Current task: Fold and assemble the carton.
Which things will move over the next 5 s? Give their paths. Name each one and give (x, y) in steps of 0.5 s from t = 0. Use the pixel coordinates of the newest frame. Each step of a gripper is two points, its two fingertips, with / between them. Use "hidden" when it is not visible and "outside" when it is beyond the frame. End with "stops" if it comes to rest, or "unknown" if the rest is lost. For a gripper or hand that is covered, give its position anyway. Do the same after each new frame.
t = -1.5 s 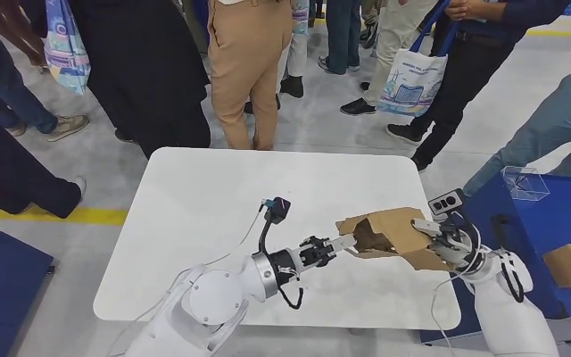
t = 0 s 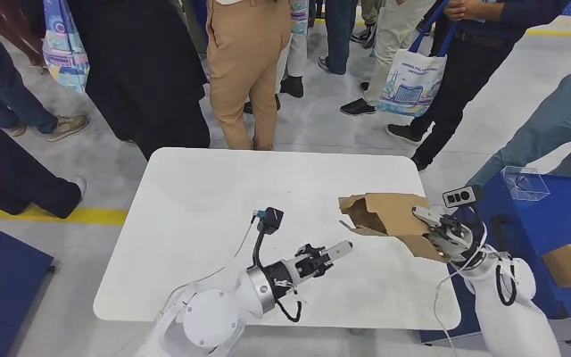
brown cardboard carton: (393, 221) (391, 230) (391, 234) (390, 234) (389, 233) (386, 232) (388, 243) (390, 246) (392, 246) (394, 249) (389, 242)
robot's left gripper: (320, 254)/(351, 243) (329, 246)/(365, 230) (339, 252)/(379, 237) (337, 248)/(377, 233) (338, 246)/(377, 231) (304, 236)/(337, 216) (311, 235)/(351, 225) (308, 233)/(342, 217) (314, 251)/(352, 244) (322, 257)/(364, 250) (313, 244)/(352, 231)
robot's right gripper: (412, 207)/(412, 208) (411, 217)/(410, 217) (406, 218)/(405, 218) (405, 218)/(405, 218) (404, 211)/(404, 212) (395, 209)/(395, 209) (398, 220)/(397, 220) (410, 221)/(410, 221) (408, 222)/(407, 222) (405, 229)/(404, 229) (404, 220)/(403, 221)

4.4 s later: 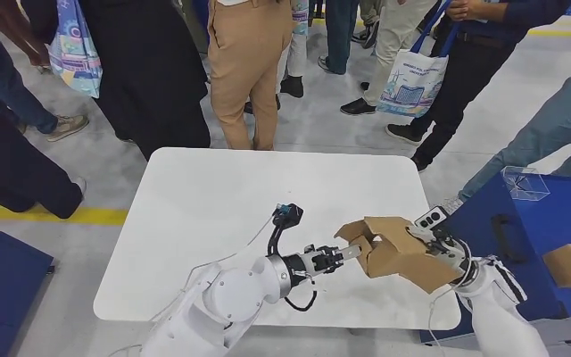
brown cardboard carton: (394, 251) (392, 240) (377, 250) (377, 249) (380, 252) (386, 258) (388, 263) (390, 266) (389, 265) (386, 252) (374, 233)
robot's left gripper: (321, 255)/(362, 248) (317, 248)/(358, 236) (316, 247)/(357, 237) (322, 251)/(365, 241) (303, 228)/(337, 216) (292, 245)/(332, 235) (313, 258)/(358, 257) (321, 261)/(369, 260) (309, 250)/(355, 244) (297, 244)/(337, 236) (297, 244)/(337, 236)
robot's right gripper: (405, 227)/(405, 228) (405, 221)/(405, 221) (386, 233)/(385, 233) (386, 237)/(386, 237) (387, 225)/(386, 226) (387, 235)/(386, 235) (384, 238)/(384, 238) (384, 245)/(384, 245) (388, 237)/(387, 238) (385, 235)/(385, 236) (378, 221)/(378, 221)

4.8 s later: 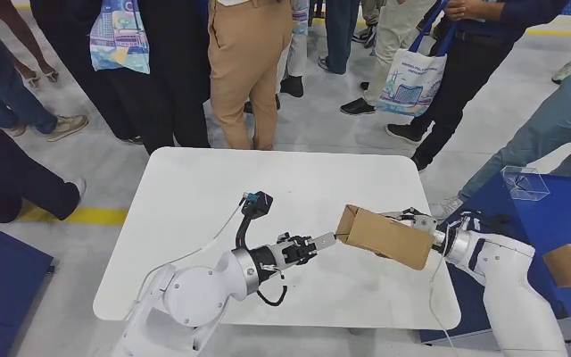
brown cardboard carton: (383, 236) (360, 230) (344, 232) (328, 233) (323, 234) stops
robot's left gripper: (297, 244)/(337, 236) (297, 244)/(337, 236) (297, 244)/(337, 236) (296, 244)/(337, 236) (296, 244)/(337, 236) (297, 244)/(337, 236) (296, 245)/(335, 236) (261, 251)/(308, 235) (270, 250)/(316, 237) stops
robot's right gripper: (376, 213)/(376, 213) (367, 226)/(367, 226) (363, 246)/(362, 246) (353, 249)/(338, 251) (363, 185)/(348, 207) (377, 180)/(377, 180) (397, 166)/(371, 204) (390, 195)/(395, 222) (365, 216)/(387, 232) (342, 233)/(374, 238) (327, 238)/(362, 238)

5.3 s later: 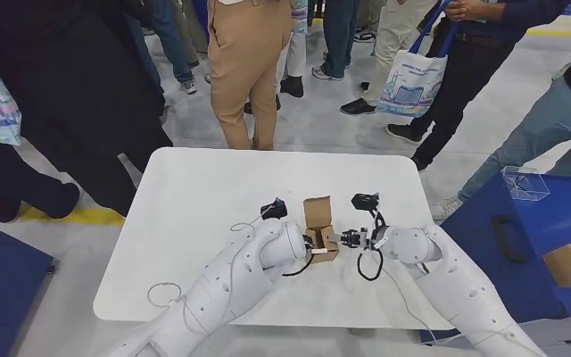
brown cardboard carton: (321, 234) (321, 234) (321, 235) (321, 236) (325, 239) (328, 243) (330, 248) stops
robot's left gripper: (271, 254)/(317, 240) (252, 213)/(295, 189) (254, 205)/(299, 193) (270, 204)/(314, 201) (276, 211)/(320, 211) (283, 223)/(329, 224) (281, 229)/(328, 229) (286, 237)/(333, 240) stops
robot's right gripper: (327, 237)/(361, 237) (338, 238)/(366, 237) (333, 275)/(363, 261) (333, 258)/(367, 247) (342, 243)/(376, 236) (351, 242)/(384, 235) (357, 250)/(387, 243) (346, 252)/(378, 244) (358, 238)/(381, 237) (347, 247)/(373, 242) (342, 247)/(370, 242)

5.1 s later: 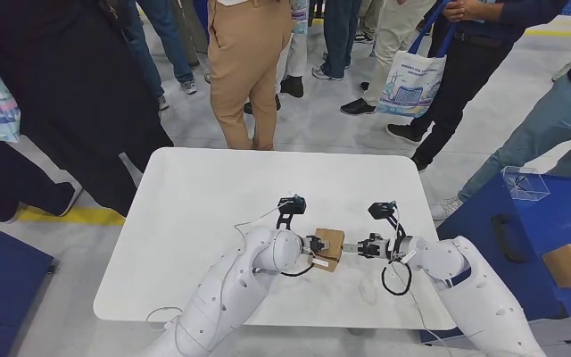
brown cardboard carton: (327, 250) (324, 250) (321, 250) (320, 250) (319, 251) (319, 251) (319, 251) (319, 251) (319, 248) (317, 248) (314, 251)
robot's left gripper: (286, 242)/(332, 244) (286, 243)/(333, 246) (282, 245)/(329, 248) (281, 241)/(327, 242) (279, 234)/(326, 231) (293, 235)/(342, 244) (287, 251)/(337, 274) (295, 244)/(341, 264) (299, 241)/(339, 256) (302, 240)/(332, 250) (307, 241)/(337, 245)
robot's right gripper: (341, 247)/(370, 242) (338, 248)/(367, 242) (336, 246)/(366, 241) (329, 249)/(362, 243) (329, 245)/(362, 242) (339, 227)/(369, 233) (342, 227)/(372, 236) (342, 227)/(372, 236) (342, 227)/(372, 236) (342, 227)/(372, 236) (368, 207)/(387, 224)

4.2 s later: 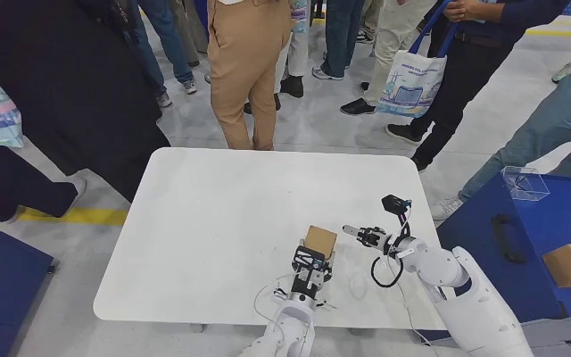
brown cardboard carton: (319, 246) (316, 249) (313, 252) (310, 255) (304, 253) (304, 253) (304, 253) (304, 253) (304, 251) stops
robot's left gripper: (301, 241)/(336, 253) (301, 237)/(333, 246) (310, 249)/(329, 247) (288, 258)/(305, 241) (260, 237)/(297, 236) (318, 237)/(320, 237) (316, 249)/(316, 249) (316, 245)/(317, 245) (315, 243)/(315, 243) (309, 234)/(309, 234) (247, 225)/(259, 224)
robot's right gripper: (342, 227)/(372, 236) (349, 219)/(375, 230) (362, 215)/(383, 229) (350, 223)/(376, 234) stops

